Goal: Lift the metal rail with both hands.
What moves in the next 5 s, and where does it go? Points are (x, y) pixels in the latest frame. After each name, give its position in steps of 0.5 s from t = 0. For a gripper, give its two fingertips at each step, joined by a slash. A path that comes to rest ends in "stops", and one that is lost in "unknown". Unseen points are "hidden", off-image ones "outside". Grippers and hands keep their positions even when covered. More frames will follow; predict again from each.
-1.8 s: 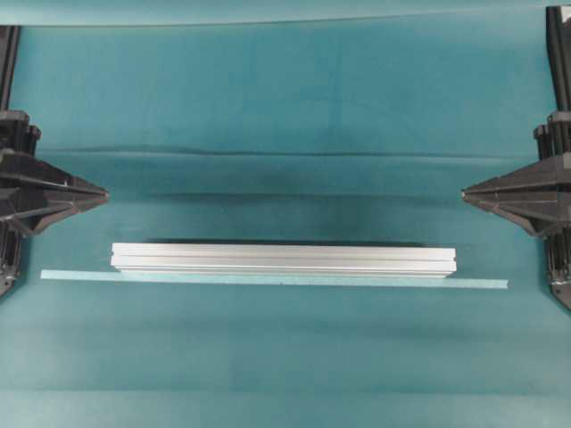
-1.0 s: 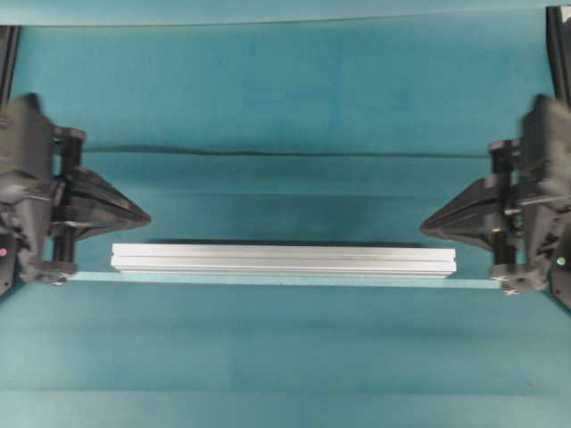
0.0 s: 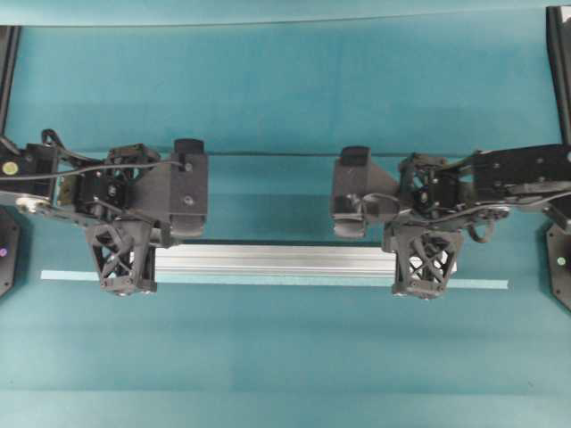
silver metal rail: (284, 259) (284, 259) (284, 259) (284, 259) (284, 259) (284, 260) (284, 260) (281, 258) (279, 255) (279, 242) (282, 220)
robot's left gripper: (194, 242)/(194, 242) (198, 247)/(198, 249) (202, 221)/(192, 283) (209, 231)/(200, 290) (214, 234)/(206, 290) (221, 238)/(215, 291) (218, 246)/(213, 283) (211, 255)/(209, 275) (209, 251)/(207, 271) (198, 236)/(196, 258) (193, 218)/(192, 241)
robot's right gripper: (381, 252)/(381, 249) (376, 252)/(376, 247) (370, 280)/(369, 222) (367, 284)/(367, 228) (363, 289)/(363, 235) (358, 292)/(358, 239) (360, 286)/(360, 247) (364, 280)/(364, 257) (367, 280)/(367, 257) (376, 265)/(377, 240) (385, 244)/(385, 218)

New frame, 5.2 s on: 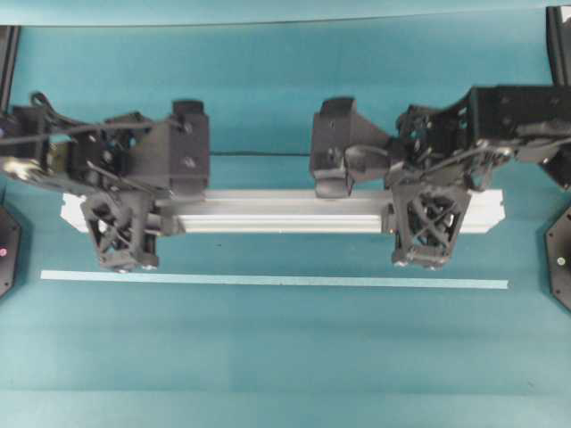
silver metal rail: (283, 211) (278, 193) (277, 169) (276, 148) (277, 139) (279, 165) (282, 196) (283, 214) (282, 227) (282, 237) (281, 246)
robot's left gripper: (194, 208)/(193, 232) (184, 186)/(184, 213) (184, 162)/(184, 191) (181, 134)/(182, 165) (180, 130)/(181, 162) (187, 162)/(188, 190) (202, 195)/(202, 219) (210, 214)/(210, 236) (214, 222)/(215, 243) (213, 229)/(214, 250) (214, 238)/(215, 258)
robot's right gripper: (390, 236)/(391, 209) (391, 220)/(392, 191) (403, 202)/(405, 170) (406, 179)/(408, 145) (407, 174)/(409, 138) (395, 198)/(398, 167) (380, 219)/(382, 191) (373, 236)/(375, 210) (366, 247)/(368, 223) (363, 259)/(364, 236) (359, 268)/(360, 245)

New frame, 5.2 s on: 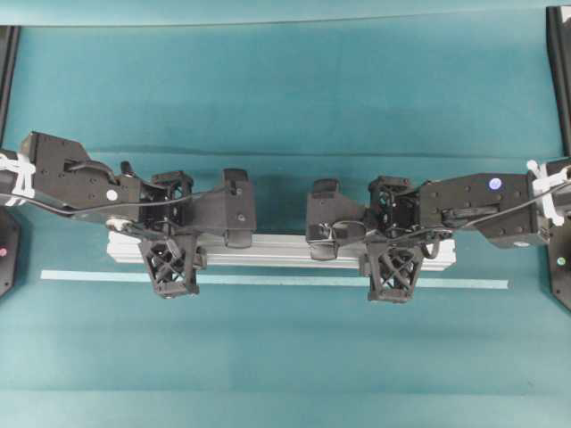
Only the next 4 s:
robot's left gripper: (215, 241)/(215, 261) (216, 249)/(216, 268) (218, 250)/(218, 270) (219, 252)/(218, 272) (218, 252)/(216, 272) (215, 238)/(212, 286) (214, 231)/(209, 285) (210, 212)/(205, 271) (196, 197)/(192, 260)
robot's right gripper: (358, 272)/(359, 249) (359, 275)/(359, 253) (359, 277)/(360, 255) (361, 278)/(361, 255) (359, 280)/(361, 253) (357, 295)/(361, 245) (354, 289)/(358, 239) (351, 263)/(357, 207) (377, 242)/(382, 181)

